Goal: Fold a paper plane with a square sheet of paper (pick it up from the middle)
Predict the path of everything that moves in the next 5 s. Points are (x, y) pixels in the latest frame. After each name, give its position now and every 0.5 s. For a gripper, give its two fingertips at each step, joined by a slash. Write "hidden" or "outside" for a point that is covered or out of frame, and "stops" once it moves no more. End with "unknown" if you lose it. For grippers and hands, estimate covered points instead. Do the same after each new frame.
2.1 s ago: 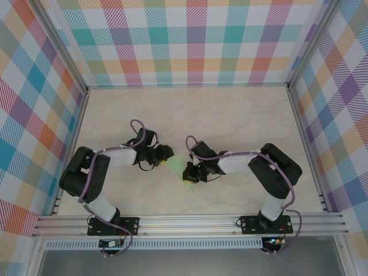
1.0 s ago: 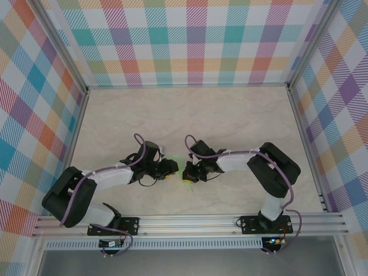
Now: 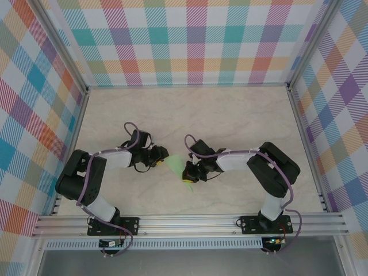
robot's left gripper: (163, 160)/(168, 156) (164, 153)/(168, 149) (177, 164)/(182, 161) (175, 164)/(180, 160) (175, 164)/(180, 161) (174, 163)/(180, 159) (159, 162)/(175, 155) (162, 166)/(177, 159) (156, 174)/(165, 170) stops
robot's right gripper: (184, 181)/(184, 181) (184, 181)/(184, 181) (184, 179)/(184, 180) (183, 179)/(185, 180) (186, 185)/(188, 186) (198, 191)/(203, 192) (205, 178)/(214, 180) (191, 172)/(200, 174) (185, 172)/(194, 174) (178, 170)/(187, 171) (173, 172)/(181, 172)

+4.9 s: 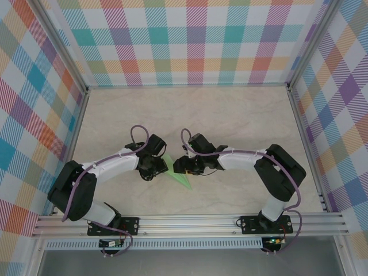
green folded paper plane: (174, 168) (174, 168) (174, 168) (185, 160) (195, 153) (197, 153) (198, 153) (199, 153) (198, 151) (194, 146) (194, 145)
robot's left gripper: (155, 175)/(163, 171) (155, 175)/(163, 171) (155, 174)/(163, 170) (151, 167)/(160, 161) (148, 168)/(158, 162) (147, 169)/(157, 163) stops
robot's right gripper: (174, 171)/(182, 172) (172, 174)/(179, 173) (175, 177)/(180, 176) (183, 168)/(183, 168) (194, 157)/(195, 157) (198, 156)/(199, 156) (196, 156)/(200, 156) (196, 156)/(201, 156) (197, 158)/(201, 157) (194, 151)/(195, 151) (192, 151)/(195, 150)

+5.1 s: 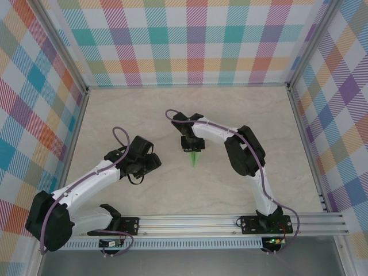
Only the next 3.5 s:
robot's left gripper: (145, 170)/(156, 163) (143, 169)/(155, 162) (136, 165)/(150, 158) (112, 153)/(133, 145) (101, 147)/(122, 141) (109, 141)/(129, 137) (114, 139)/(133, 136) (114, 138)/(133, 135)
robot's right gripper: (191, 151)/(195, 151) (190, 151)/(195, 150) (188, 137)/(198, 137) (235, 126)/(257, 130) (253, 144)/(274, 147) (246, 132)/(264, 133) (242, 134)/(261, 134) (242, 133)/(261, 133)

